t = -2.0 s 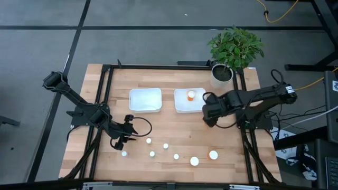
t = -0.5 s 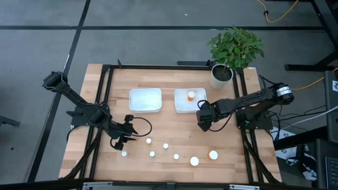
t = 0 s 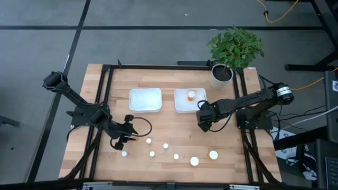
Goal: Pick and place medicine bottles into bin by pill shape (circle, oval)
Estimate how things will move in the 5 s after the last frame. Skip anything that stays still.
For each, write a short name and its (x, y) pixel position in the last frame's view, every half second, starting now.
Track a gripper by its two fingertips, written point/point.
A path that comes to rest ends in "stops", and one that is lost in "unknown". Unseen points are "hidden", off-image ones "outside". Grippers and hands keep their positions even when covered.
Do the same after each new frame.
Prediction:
robot's right gripper: (206, 122)/(213, 117) (206, 124)/(213, 118) (205, 125)/(211, 119) (205, 124)/(209, 119) (190, 112)/(195, 107) (193, 105)/(198, 101) (190, 107)/(196, 102) (188, 106)/(194, 101) (194, 111)/(199, 105) (203, 139)/(209, 132) (212, 162)/(219, 156)

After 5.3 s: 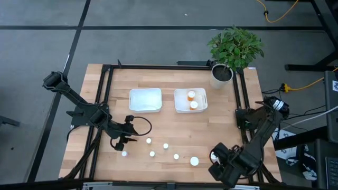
robot's right gripper: (216, 166)/(223, 160) (215, 166)/(221, 160) (213, 164)/(221, 158) (213, 165)/(221, 160) (212, 161)/(221, 157) (212, 161)/(220, 157) (209, 157)/(217, 153) (210, 157)/(218, 153) (210, 156)/(217, 153) (200, 143)/(206, 138) (182, 113)/(187, 108)

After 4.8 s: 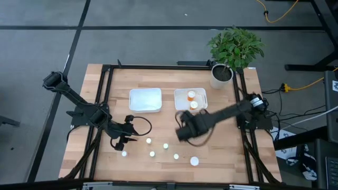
robot's right gripper: (189, 126)/(194, 120) (179, 102)/(184, 98) (178, 99)/(184, 95) (178, 99)/(185, 94) (178, 99)/(185, 94) (181, 109)/(188, 102) (190, 154)/(196, 146) (202, 178)/(207, 169) (193, 170)/(200, 162) (192, 168)/(198, 160) (190, 164)/(197, 158)

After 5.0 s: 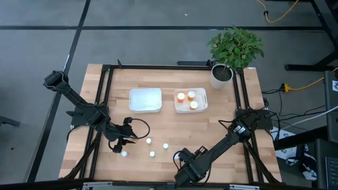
orange pill bottle with white cap: hidden hidden (198, 147) (200, 141) (202, 140) (202, 140) (202, 140) (202, 140) (200, 140) (197, 139) (195, 138)
robot's right gripper: (190, 164)/(197, 158) (190, 164)/(197, 157) (193, 158)/(198, 152) (191, 150)/(194, 147) (192, 154)/(195, 150) (218, 134)/(221, 132) (210, 143)/(213, 143) (208, 141)/(210, 140) (204, 137)/(211, 136) (198, 140)/(206, 141) (194, 137)/(201, 139)

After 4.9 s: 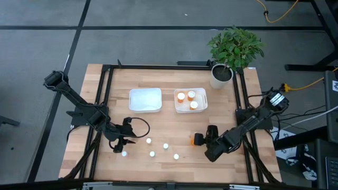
orange pill bottle with white cap: (195, 139) (196, 136) (196, 133) (196, 129) (194, 128) (191, 128) (189, 128) (189, 127) (188, 125) hidden hidden
robot's right gripper: (195, 138)/(201, 140) (193, 139)/(201, 139) (192, 138)/(199, 135) (191, 131)/(196, 128) (190, 128)/(195, 124) (186, 128)/(191, 124) (186, 130)/(190, 126) (185, 128)/(190, 125) (184, 126)/(191, 121) (181, 128)/(188, 123) (177, 125)/(184, 118)

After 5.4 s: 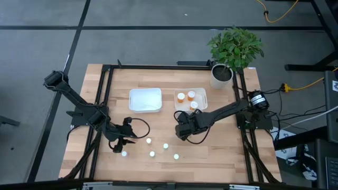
orange pill bottle with white cap: hidden hidden (186, 125) (189, 126) (192, 128) (194, 130) (192, 131) (189, 128) stops
robot's right gripper: (183, 127)/(189, 120) (181, 127)/(187, 120) (182, 128)/(188, 121) (182, 126)/(186, 122) (181, 129)/(186, 125) (190, 134)/(195, 130) (187, 132)/(191, 128) (184, 129)/(189, 125) stops

